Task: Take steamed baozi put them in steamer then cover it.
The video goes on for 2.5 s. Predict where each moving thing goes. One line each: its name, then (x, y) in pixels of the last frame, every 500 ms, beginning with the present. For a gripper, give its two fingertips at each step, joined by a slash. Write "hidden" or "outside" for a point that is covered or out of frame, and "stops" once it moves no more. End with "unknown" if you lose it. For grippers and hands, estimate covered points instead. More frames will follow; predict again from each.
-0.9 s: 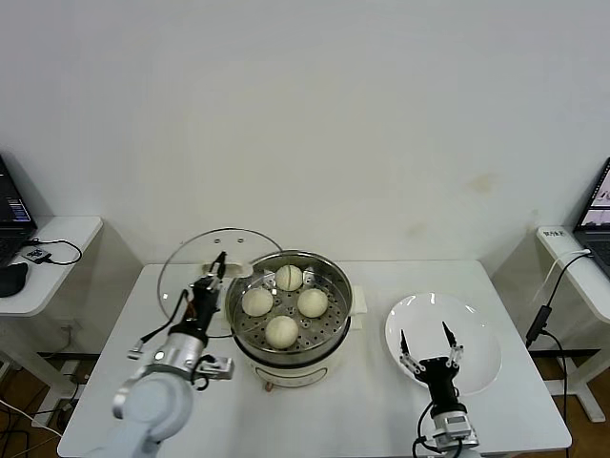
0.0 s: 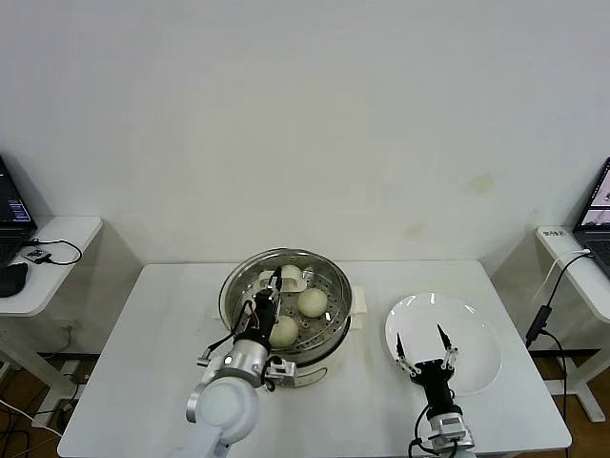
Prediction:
robot's left gripper: (278, 266)/(278, 268) (290, 268)/(290, 270) (293, 271)/(293, 273) (293, 270)/(294, 273) (283, 265)/(288, 285) (215, 292)/(247, 316)
robot's right gripper: (440, 326)/(401, 333) (437, 328)/(399, 335) (437, 329)/(398, 336) (434, 329)/(396, 337) (433, 329)/(395, 337) (430, 333)/(392, 341)

